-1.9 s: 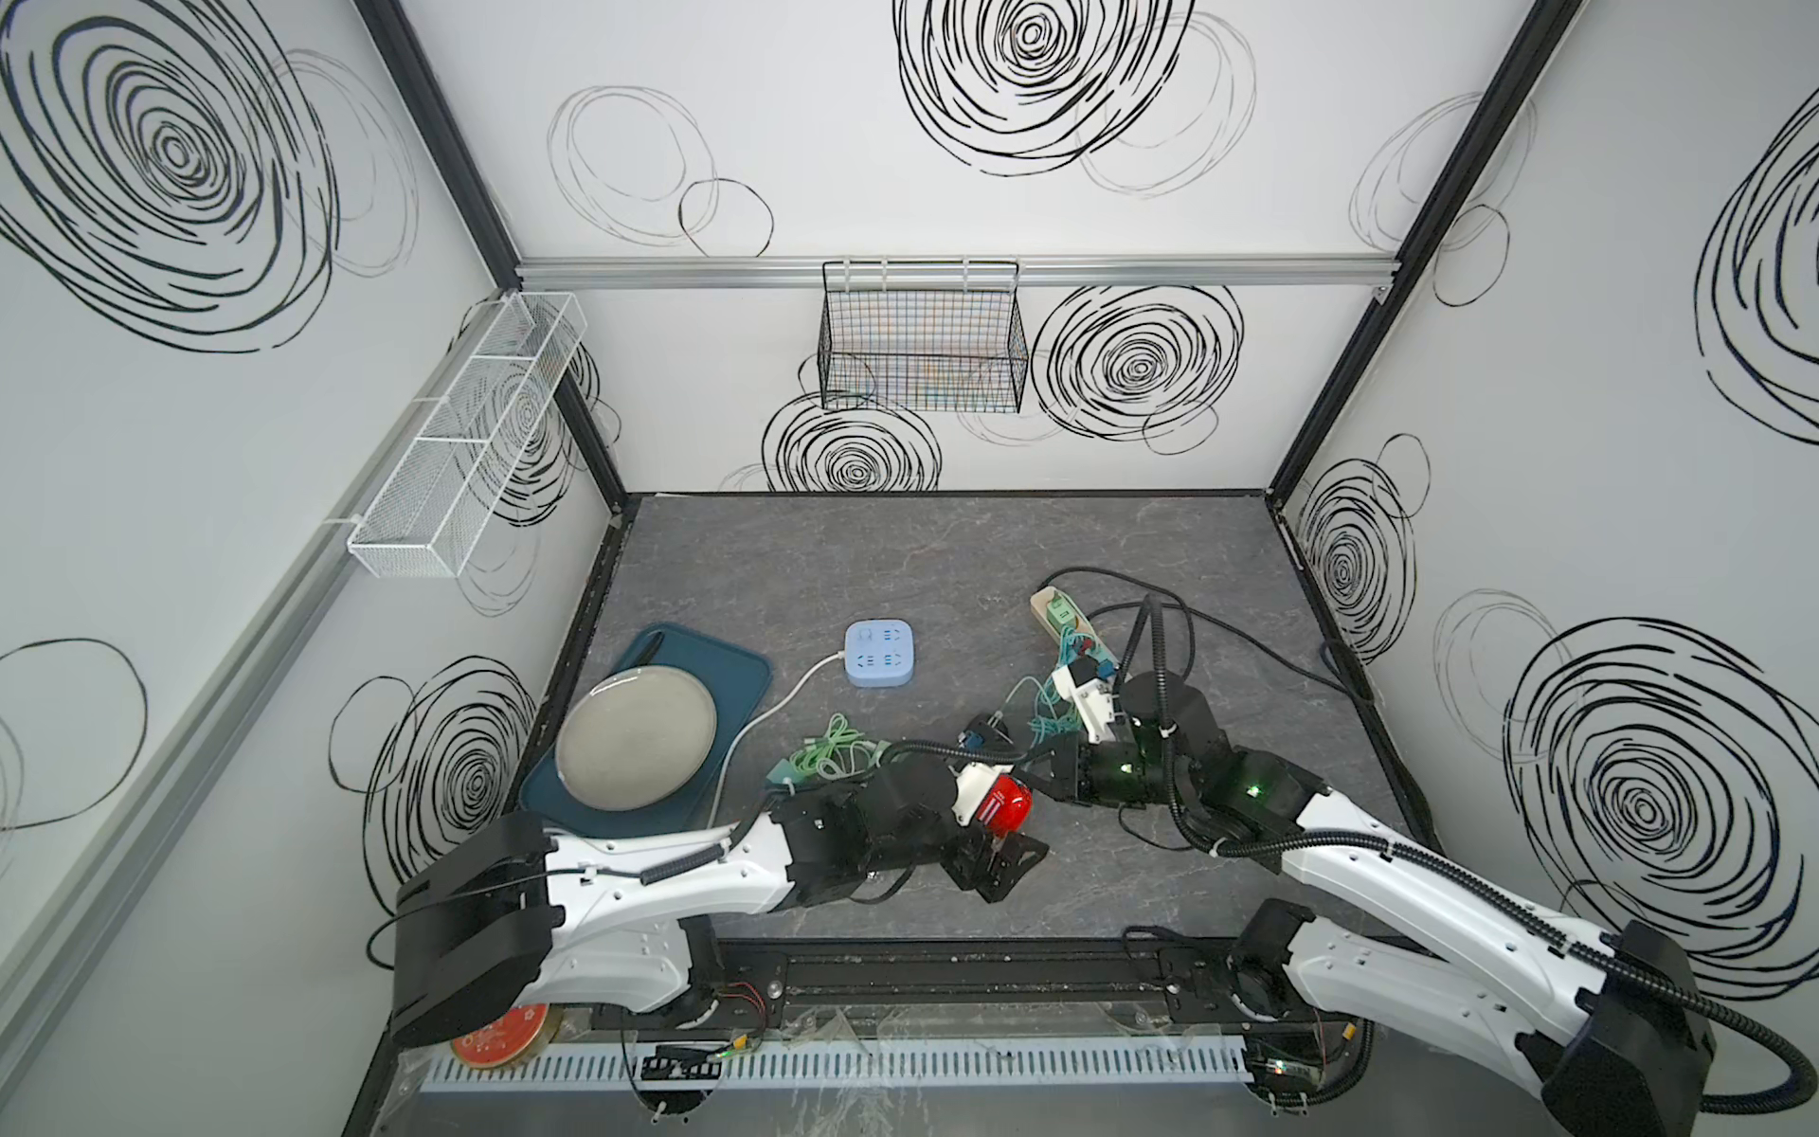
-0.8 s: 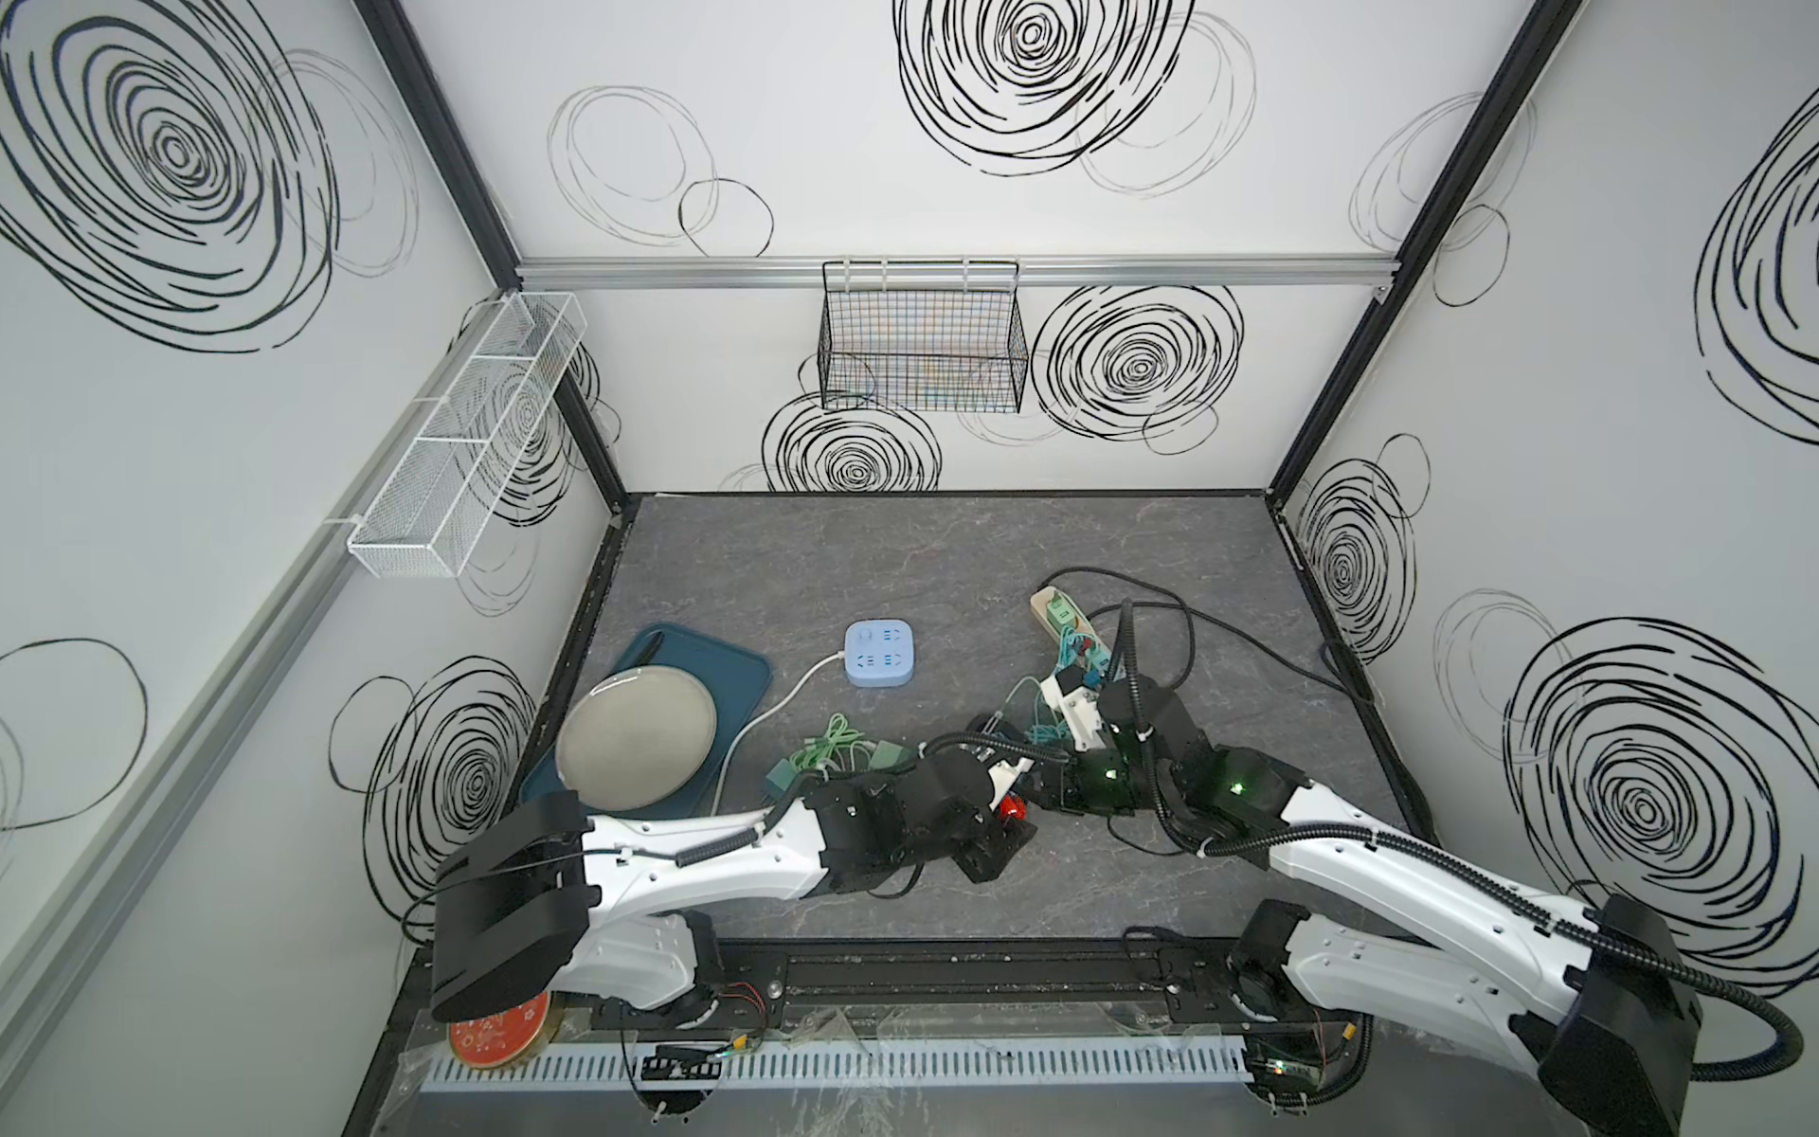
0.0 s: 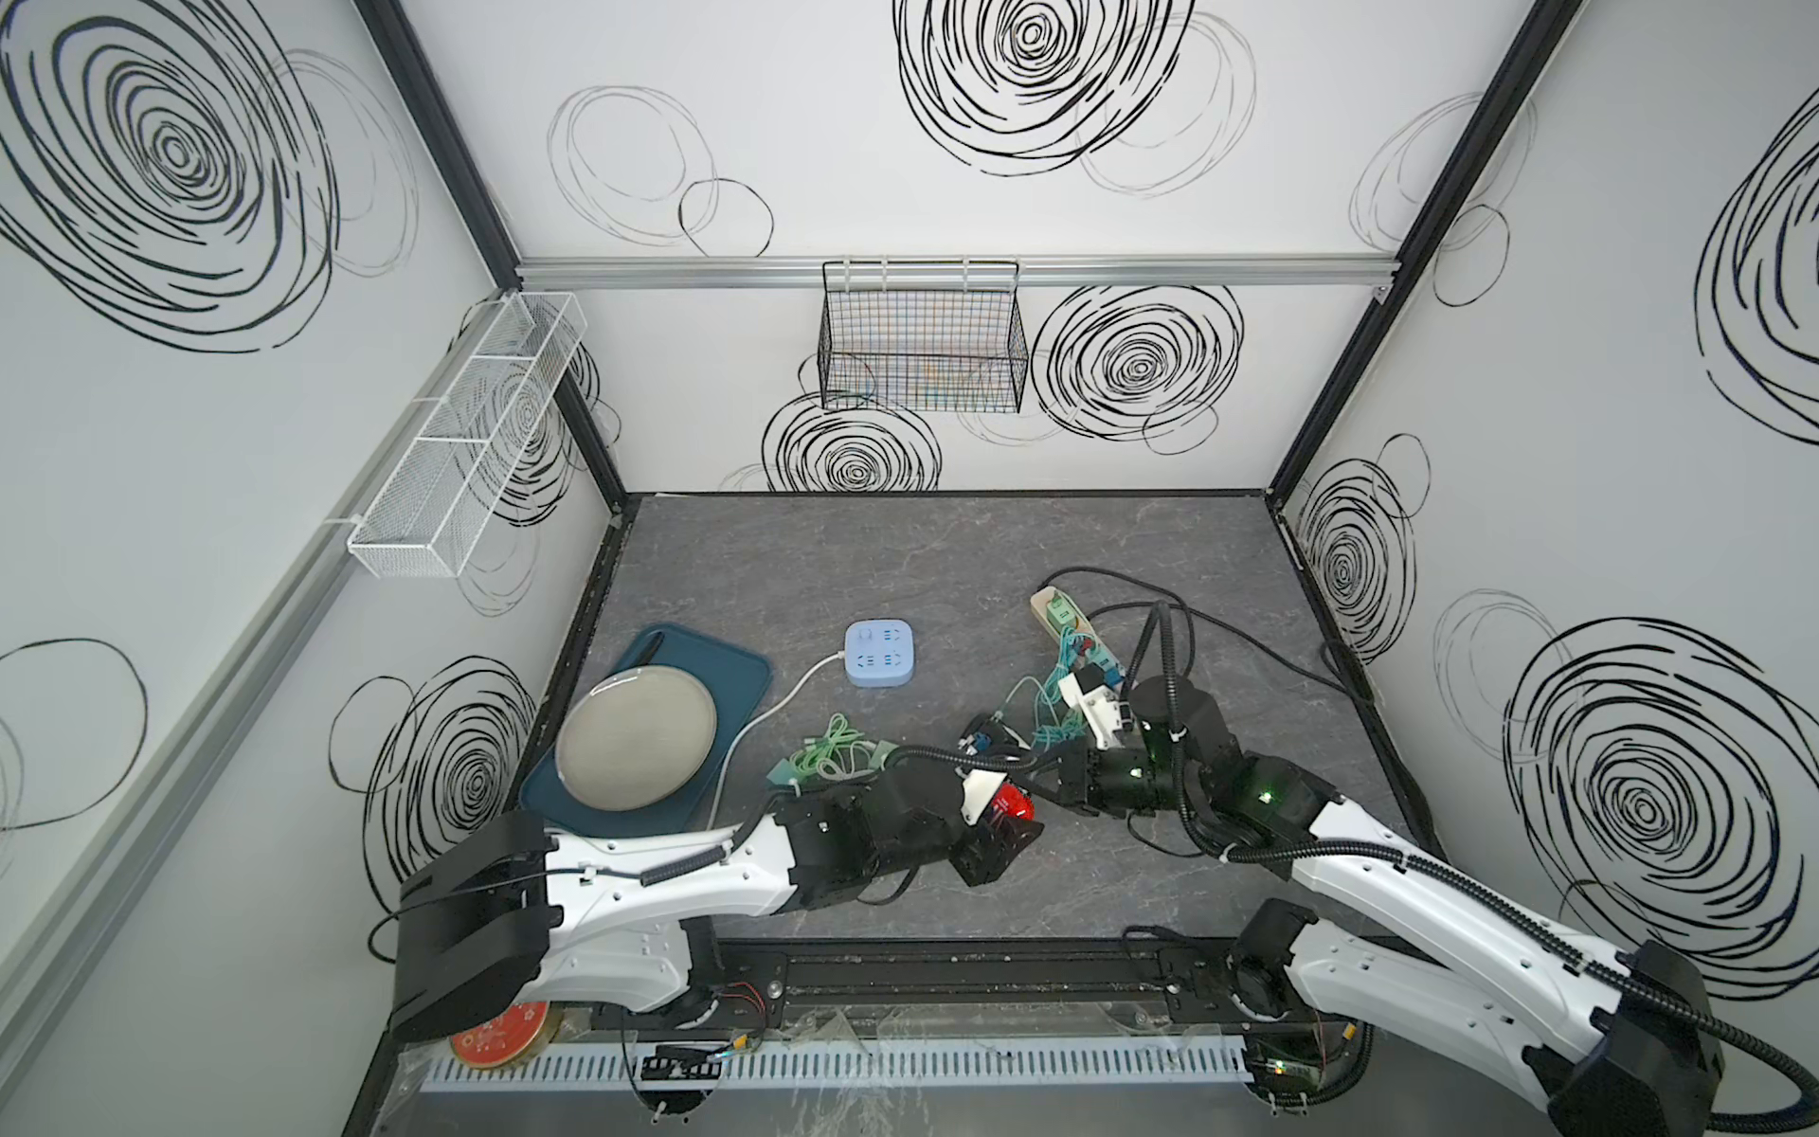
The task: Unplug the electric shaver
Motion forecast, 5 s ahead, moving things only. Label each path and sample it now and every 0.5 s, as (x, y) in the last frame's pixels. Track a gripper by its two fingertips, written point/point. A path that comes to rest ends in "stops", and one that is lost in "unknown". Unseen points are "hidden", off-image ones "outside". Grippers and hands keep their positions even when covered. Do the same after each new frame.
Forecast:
red electric shaver: (1012, 804) (997, 825) (982, 846) (970, 852) hidden hidden hidden (983, 870) stops
robot's left gripper: (1008, 795)/(1040, 831) (1016, 795)/(1049, 831) (977, 833)/(1008, 867) (952, 842)/(987, 870) (958, 850)/(1001, 866) (961, 848)/(1010, 865) (966, 839)/(1022, 859) (955, 740)/(1010, 754) (975, 714)/(1027, 730) stops
robot's right gripper: (1017, 774)/(1020, 775) (1027, 773)/(1029, 775) (1046, 733)/(1048, 735) (1034, 756)/(1037, 757) (1029, 771)/(1032, 772) (1040, 781)/(1043, 782) (1045, 791)/(1048, 792) (1080, 757)/(1112, 767) (1114, 689)/(1152, 696) (1104, 671)/(1149, 670) (1109, 695)/(1141, 690)

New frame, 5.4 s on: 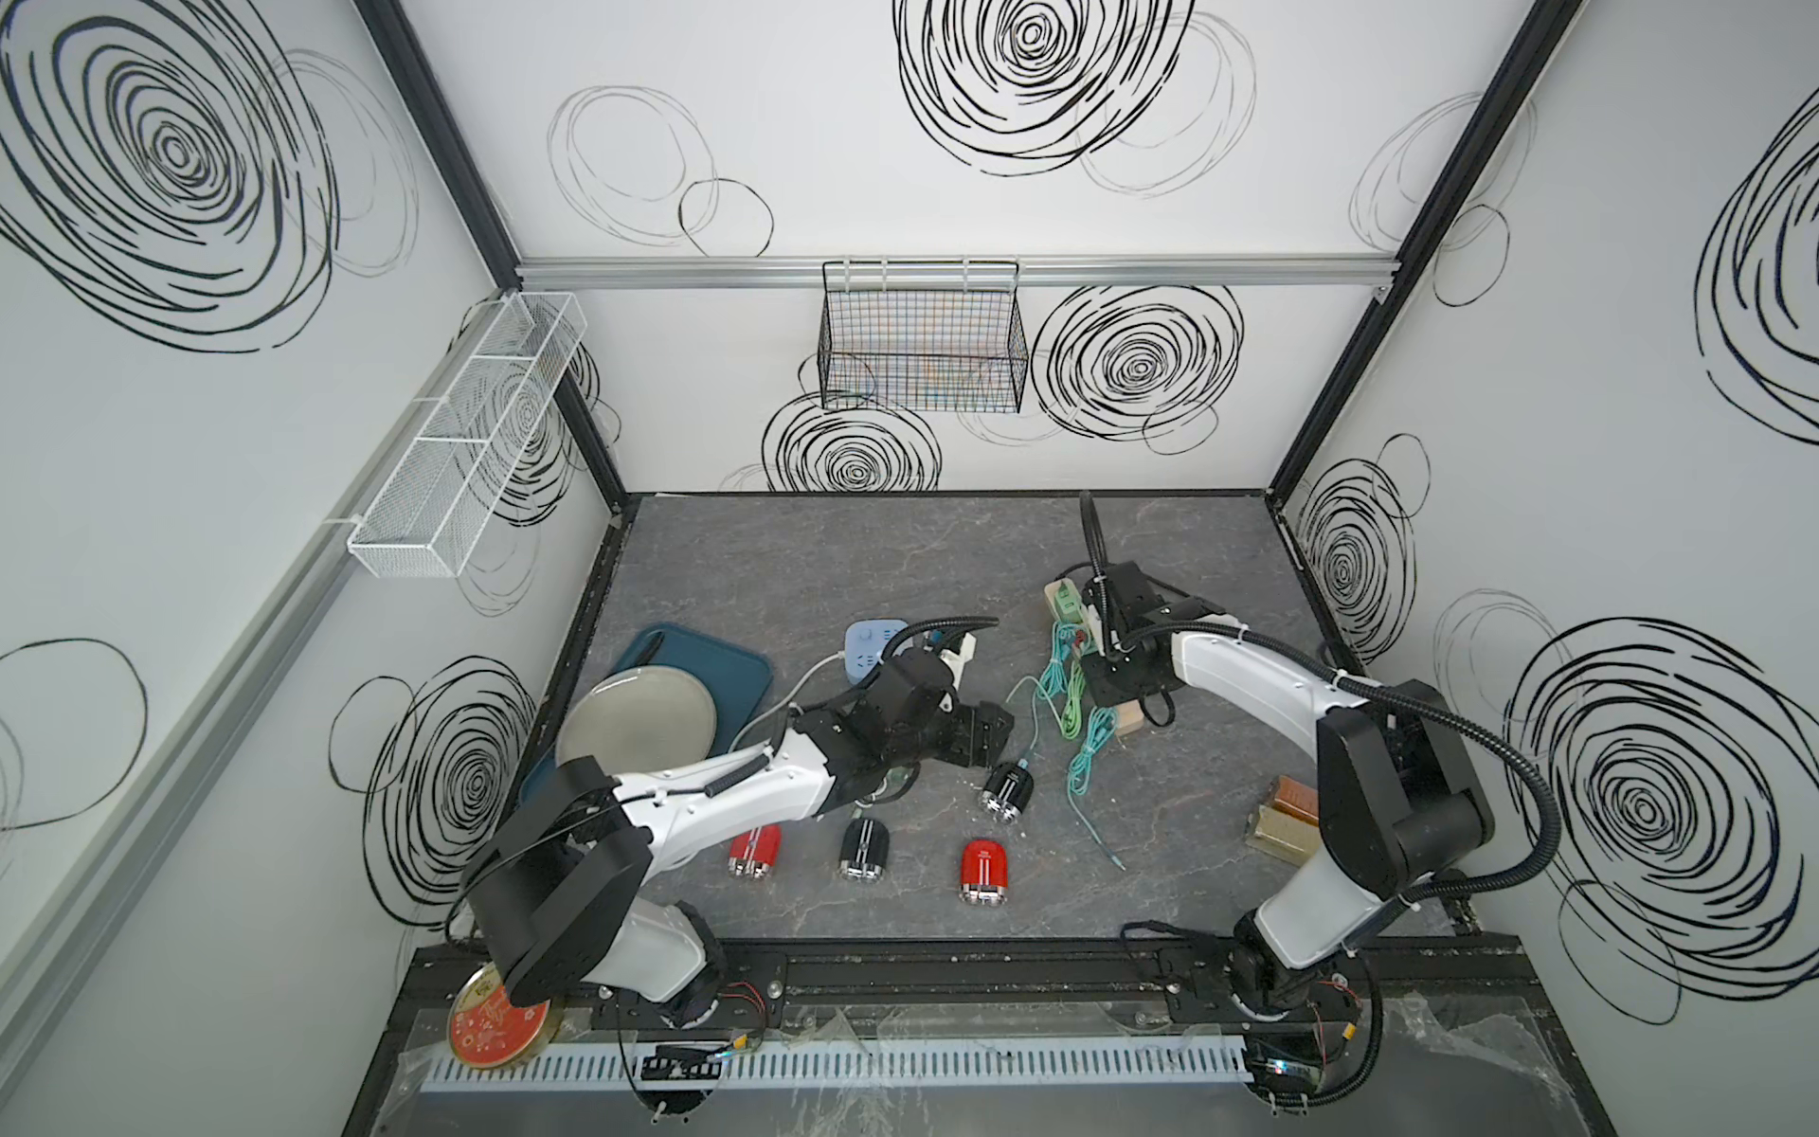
pink charger plug: hidden hidden hidden hidden hidden hidden hidden hidden (1039, 659) (970, 597) (944, 600)
teal charging cable: (1088, 759) (1074, 756) (1077, 773) (1080, 828) (1128, 819) (1168, 770) (1163, 762) (1117, 754) (1062, 727) (994, 664) (964, 657)
robot's left gripper: (964, 711)/(1012, 721) (971, 681)/(1014, 686) (987, 678)/(1030, 684) (963, 721)/(1006, 729) (952, 739)/(996, 748) (948, 741)/(992, 751) (932, 748)/(977, 757) (925, 744)/(969, 751) (897, 723)/(940, 725) (867, 729)/(910, 727) (862, 733)/(906, 731)
robot's right gripper: (1101, 689)/(1121, 682) (1082, 690)/(1101, 684) (1091, 712)/(1111, 709) (1096, 773)/(1117, 774) (1147, 758)/(1167, 767) (1186, 708)/(1207, 716) (1173, 701)/(1194, 707) (1081, 724)/(1099, 727) (1031, 656)/(1046, 657) (956, 592)/(968, 593) (935, 594)/(948, 599)

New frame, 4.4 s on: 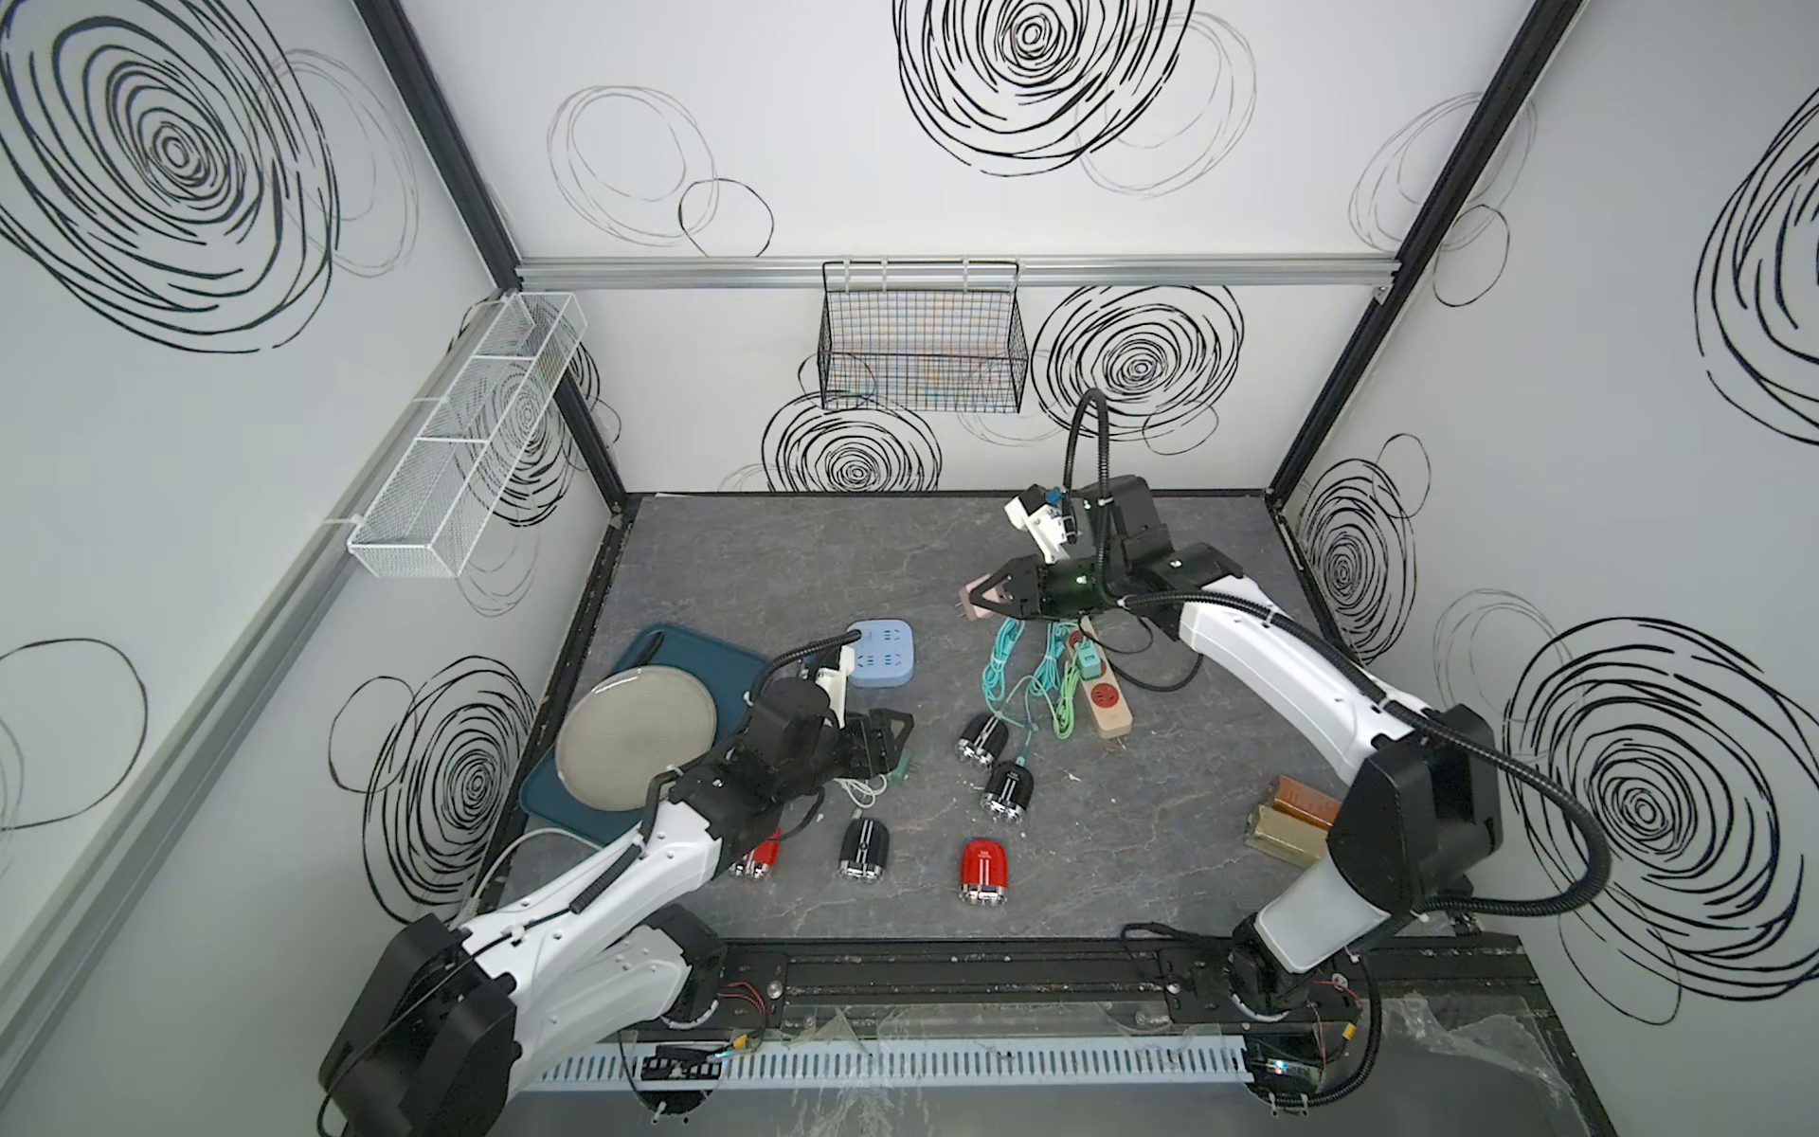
green and teal cable bundle: (1054, 677) (1054, 677) (1054, 677) (1054, 677) (1054, 677) (1054, 677) (1054, 677) (1054, 677) (1054, 677) (1036, 650) (1030, 642)
robot's left gripper: (869, 722)/(912, 721) (864, 730)/(907, 729) (864, 739)/(907, 737) (873, 752)/(918, 752) (897, 757)/(943, 763) (985, 761)/(1035, 781) (980, 775)/(1030, 796) (945, 728)/(994, 741) (935, 735)/(985, 749) (925, 744)/(974, 757) (927, 749)/(975, 762)
robot's right gripper: (971, 599)/(983, 600) (931, 589)/(943, 594) (950, 617)/(963, 622) (958, 610)/(991, 616) (1040, 674)/(1061, 674) (1092, 753)/(1109, 756) (1109, 751)/(1124, 756) (1097, 748)/(1114, 755) (1062, 724)/(1082, 733) (1039, 701)/(1045, 703) (978, 625)/(984, 626)

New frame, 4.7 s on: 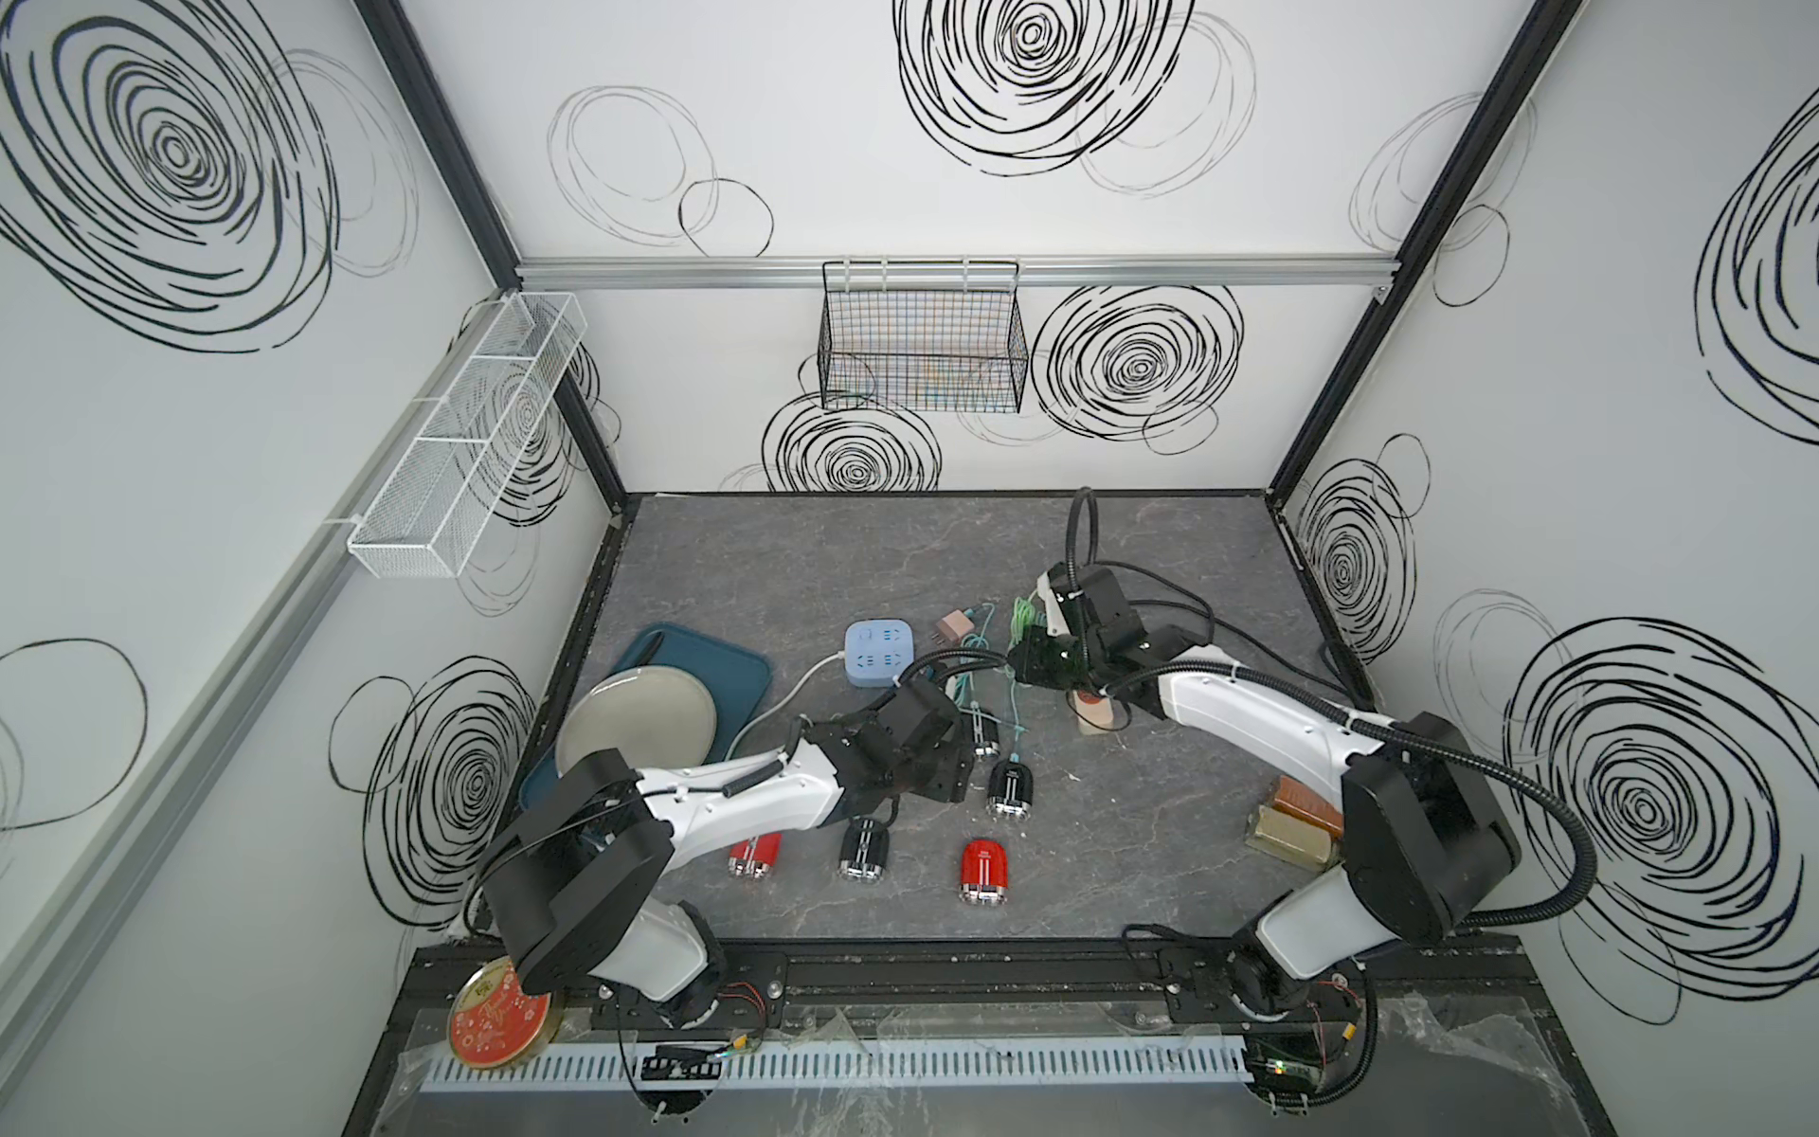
robot's left gripper: (923, 750)/(972, 763) (921, 753)/(969, 765) (959, 763)/(1008, 782) (993, 766)/(1048, 794) (989, 770)/(1041, 798) (991, 770)/(1037, 795) (985, 769)/(1024, 792) (988, 780)/(1024, 802) (1010, 782)/(1041, 806) (1008, 778)/(1040, 801) (1007, 766)/(1040, 789)
robot's right gripper: (1009, 658)/(1015, 659) (976, 640)/(986, 642) (999, 639)/(1029, 643) (1069, 687)/(1094, 693) (1090, 707)/(1113, 714) (1099, 720)/(1122, 728) (1094, 739)/(1114, 747) (1052, 742)/(1063, 751) (1028, 751)/(1038, 759) (1015, 758)/(1022, 763) (1017, 743)/(1020, 745)

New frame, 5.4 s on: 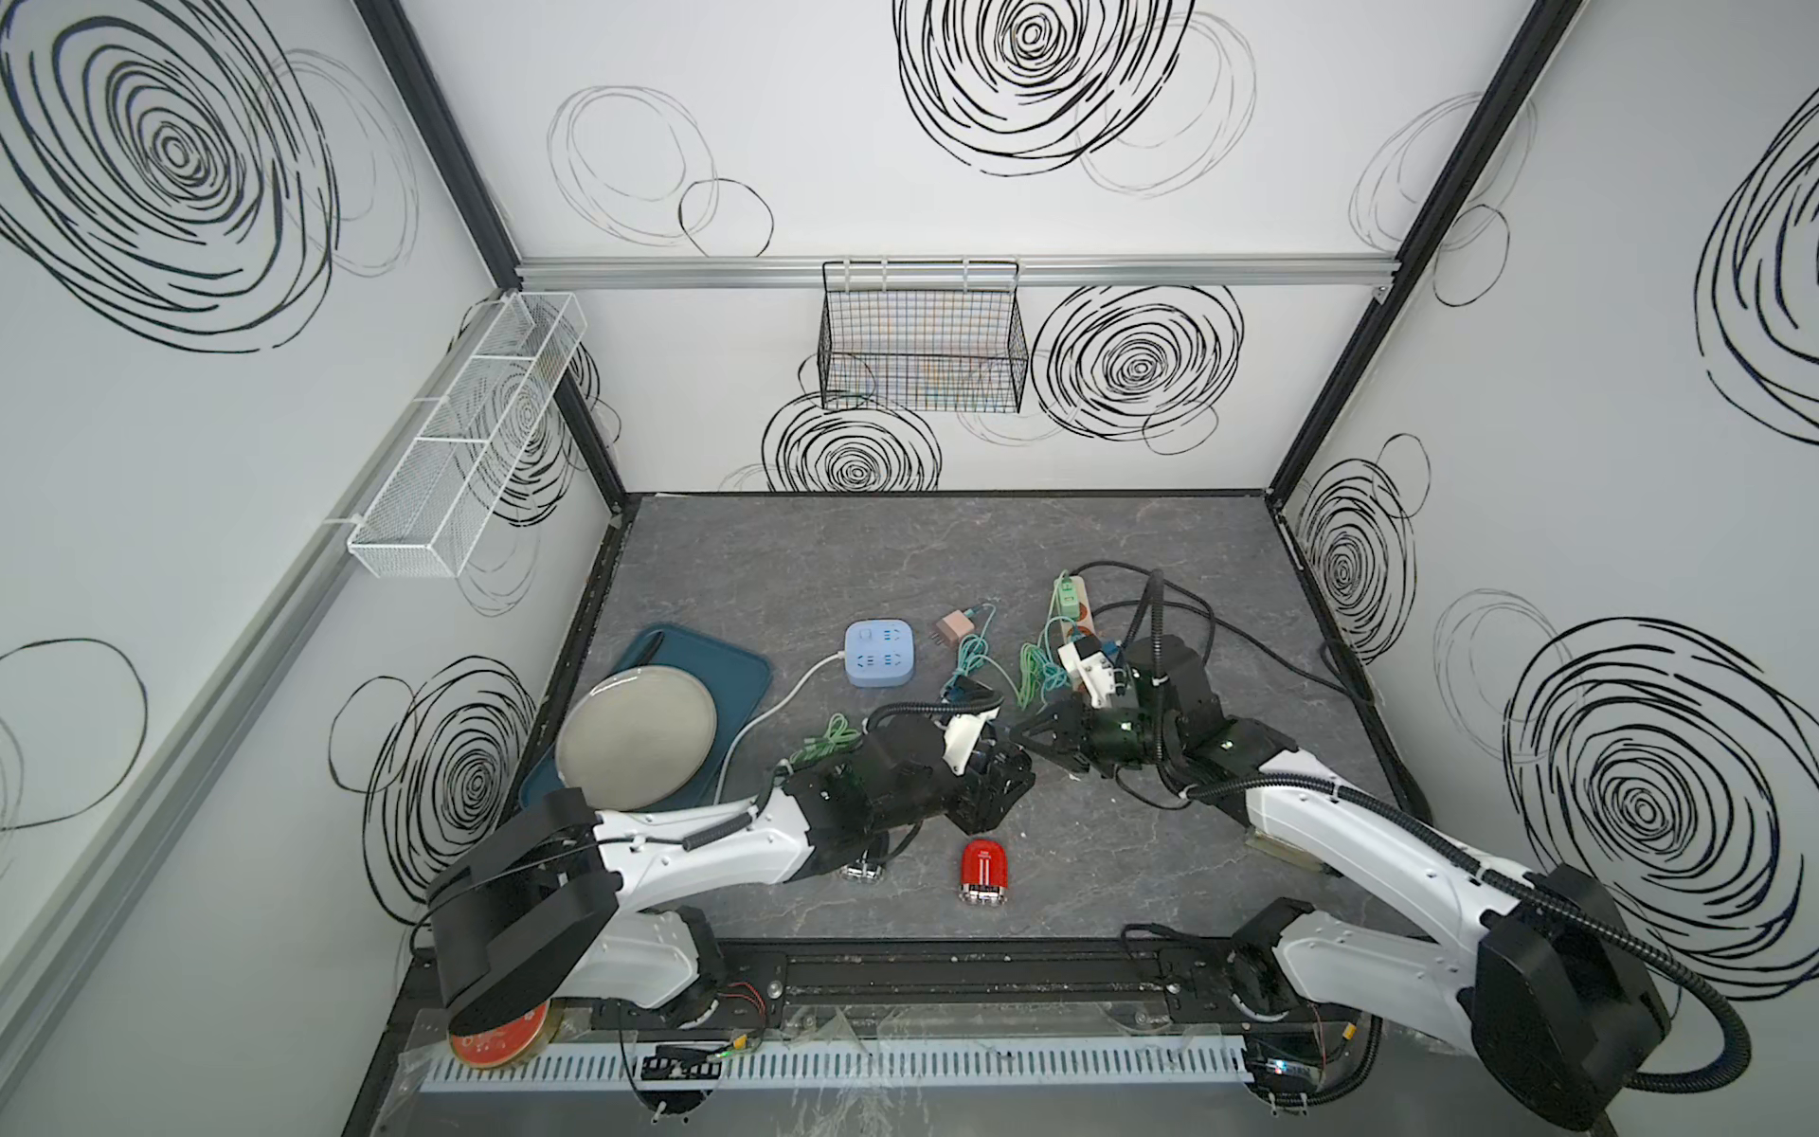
robot's left gripper: (1000, 757)/(1033, 781) (1005, 754)/(1039, 779) (1020, 757)/(1053, 783) (1023, 757)/(1058, 784) (1026, 765)/(1070, 802) (1021, 753)/(1056, 781) stops

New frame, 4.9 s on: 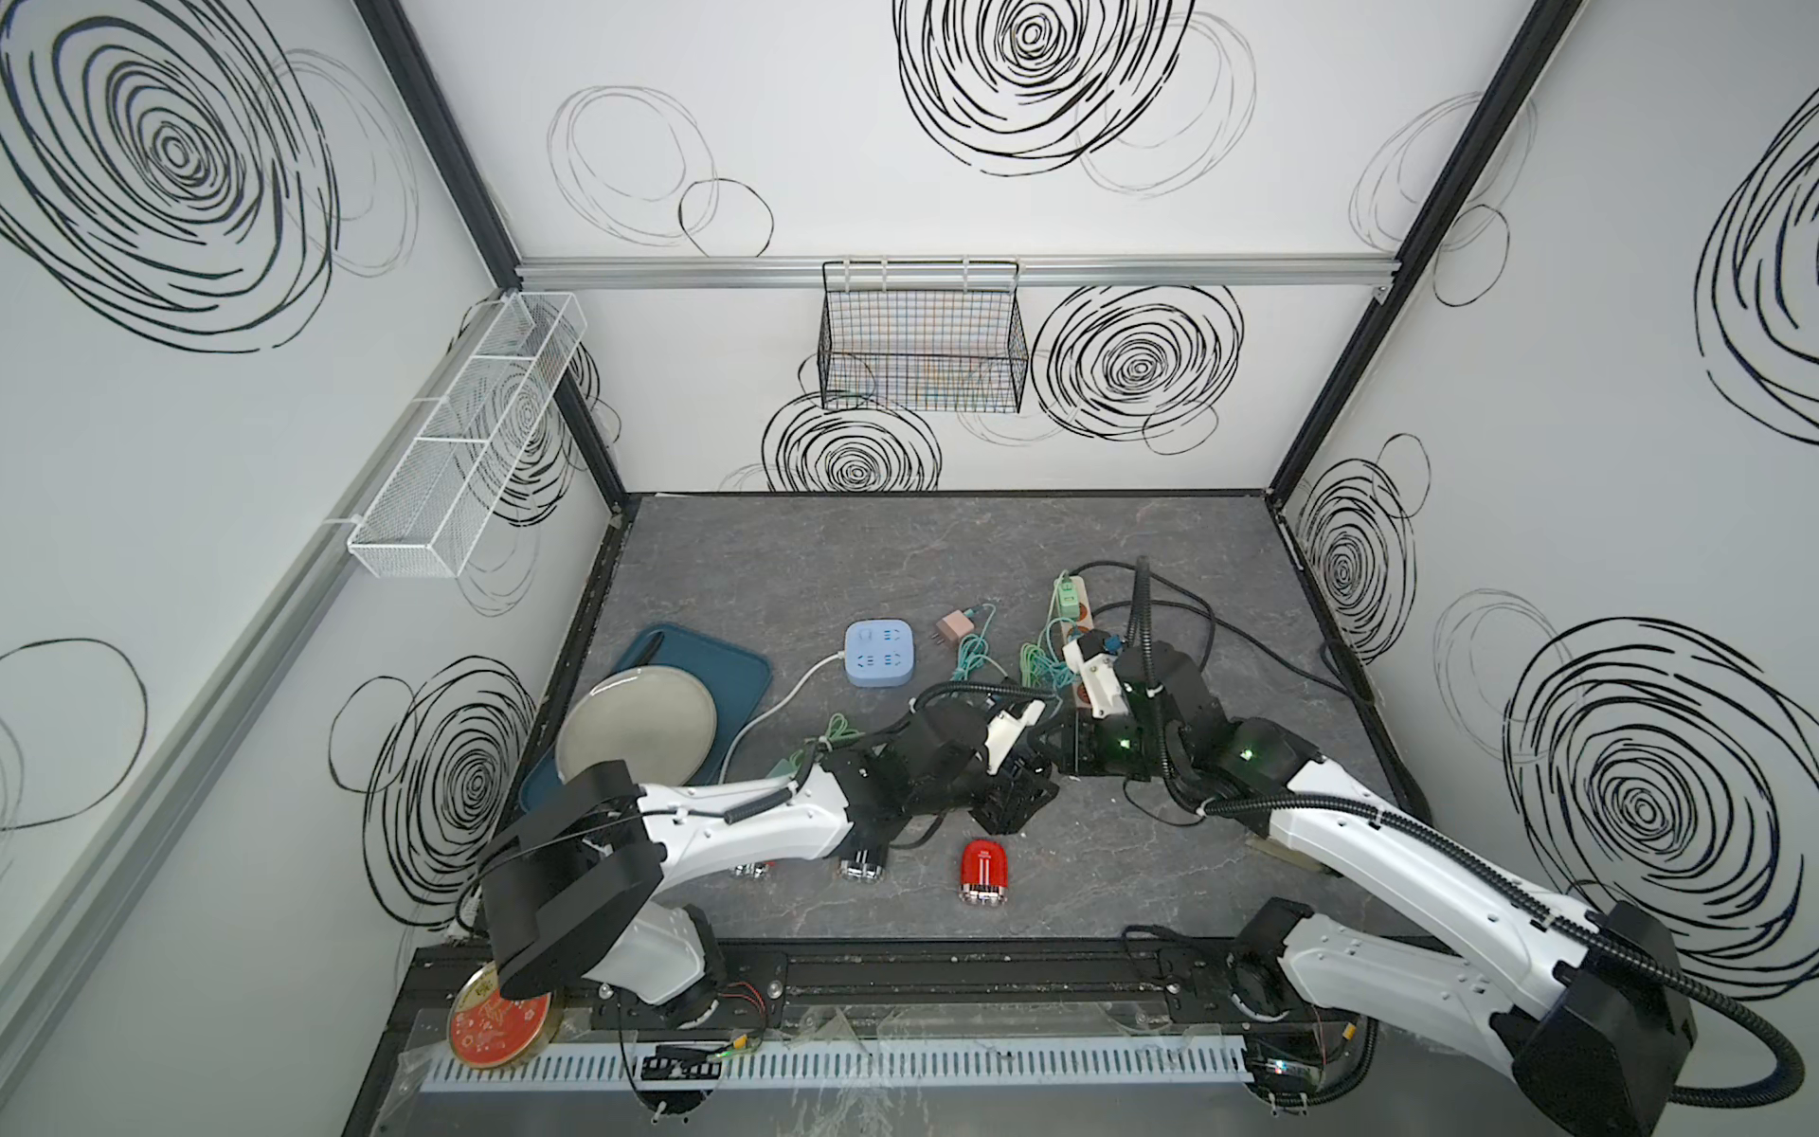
black electric shaver: (1029, 776) (1026, 779) (1022, 780) (1021, 778) (1025, 777) (1032, 776) (1034, 776) (1037, 776) (1037, 776) (1000, 816) hidden
robot's left gripper: (1023, 762)/(1055, 791) (1023, 756)/(1055, 787) (1023, 759)/(1054, 789) (1021, 757)/(1053, 788) (1024, 752)/(1055, 783) (1030, 754)/(1060, 785) (1034, 752)/(1065, 783) (1036, 752)/(1067, 784) (1036, 752)/(1067, 784) (984, 810)/(1016, 840) (1023, 825)/(1063, 853)
robot's right gripper: (1030, 738)/(1034, 738) (1032, 734)/(1036, 735) (1031, 736)/(1035, 736) (1032, 735)/(1036, 735) (1037, 729)/(1040, 730) (1044, 731)/(1047, 731) (1050, 727)/(1053, 728) (1052, 727)/(1056, 727) (1054, 727)/(1058, 729) (1057, 690)/(1061, 690) (1087, 726)/(1091, 727)

